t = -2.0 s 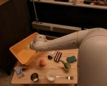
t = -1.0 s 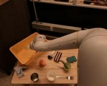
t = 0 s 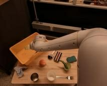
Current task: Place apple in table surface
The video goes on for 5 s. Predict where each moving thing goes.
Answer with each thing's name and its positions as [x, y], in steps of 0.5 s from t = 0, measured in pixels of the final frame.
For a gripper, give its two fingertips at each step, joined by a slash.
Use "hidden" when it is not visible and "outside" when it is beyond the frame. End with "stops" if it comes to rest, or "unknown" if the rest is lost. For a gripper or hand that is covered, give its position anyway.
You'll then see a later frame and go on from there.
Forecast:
robot's right gripper: [26, 48]/[37, 44] [26, 47]/[37, 44] [28, 42]/[40, 38] [28, 40]/[40, 34] [31, 43]/[43, 38] [36, 49]/[48, 44] [36, 49]/[48, 44] [35, 55]/[47, 49] [38, 60]/[48, 55] [36, 64]/[47, 58] [36, 64]/[46, 58]

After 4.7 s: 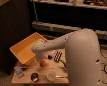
red apple: [43, 63] [43, 63] [43, 63] [43, 63] [43, 63] [42, 63] [40, 61] [36, 56] [33, 50] [33, 46] [35, 47]
robot's right gripper: [36, 64]/[46, 58] [36, 64]/[45, 58] [35, 64]/[45, 58] [38, 65]/[47, 58] [38, 65]/[46, 59] [38, 65]/[45, 60] [40, 63]/[41, 62] [37, 57]/[38, 57] [33, 50]/[34, 50] [32, 45]/[33, 44] [36, 46]/[37, 46]

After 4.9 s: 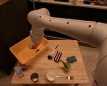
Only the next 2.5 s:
red apple: [34, 45] [39, 52] [43, 58] [45, 60] stops
robot's right gripper: [35, 46]/[36, 45] [41, 53]/[41, 52] [44, 59]/[45, 58] [45, 60]/[46, 60] [42, 62]/[48, 59] [40, 62]/[50, 58]

